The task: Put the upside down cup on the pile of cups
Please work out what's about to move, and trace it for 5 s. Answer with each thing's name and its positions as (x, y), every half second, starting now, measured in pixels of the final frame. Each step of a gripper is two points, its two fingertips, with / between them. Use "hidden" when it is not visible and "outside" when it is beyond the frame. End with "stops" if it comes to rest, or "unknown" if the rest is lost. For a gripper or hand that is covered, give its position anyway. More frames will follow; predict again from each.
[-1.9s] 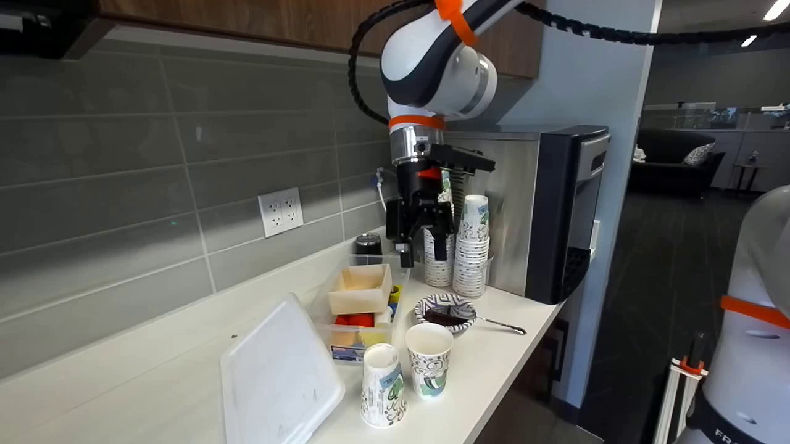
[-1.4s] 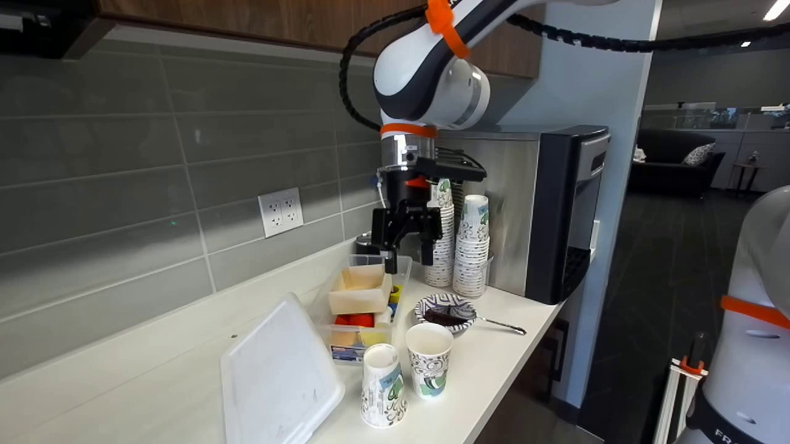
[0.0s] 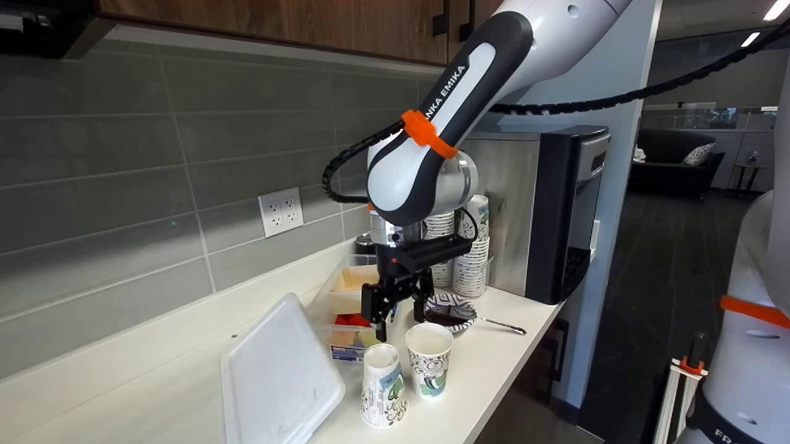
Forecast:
gripper: (419, 321)/(384, 340) (412, 322)/(381, 347) (401, 329)/(372, 358) (399, 332)/(370, 362) (398, 337)/(370, 367) (397, 335)/(369, 364) (395, 336)/(366, 362) (390, 336)/(360, 357) (398, 329)/(366, 346) (408, 333)/(377, 350) (405, 337)/(379, 353)

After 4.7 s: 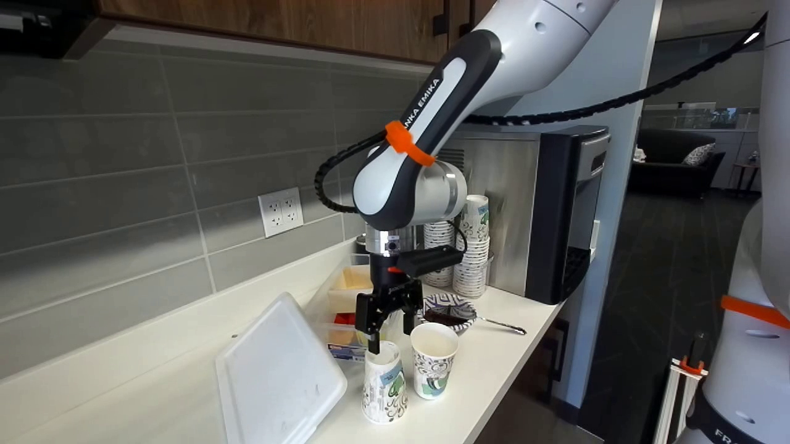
upside-down patterned paper cup: (385, 384) (379, 381) (374, 379) (371, 378) (369, 364) (378, 320) (390, 273) (424, 220) (455, 188) (464, 169) (467, 163)
gripper: (408, 334)/(377, 352) (400, 342)/(382, 353) (385, 342)/(383, 343) (383, 343)/(382, 344) (376, 328)/(374, 329) (377, 286)/(376, 287) (414, 243)/(412, 243) (452, 195)/(450, 195) (482, 171)/(481, 171) (489, 154)/(487, 154) (488, 148)/(487, 147)

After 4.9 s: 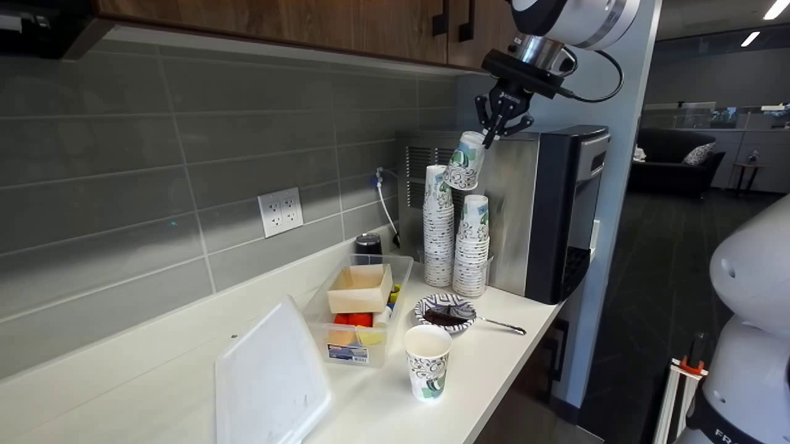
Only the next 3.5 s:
upside-down patterned paper cup: (465, 162) (471, 167) (468, 175) (468, 173) (471, 174) (475, 176) (473, 192) (471, 211)
gripper: (487, 148)/(486, 147) (493, 153)/(491, 152) (487, 162)/(486, 161) (486, 159)/(484, 159) (491, 158)/(490, 158) (492, 160)/(491, 160) stops

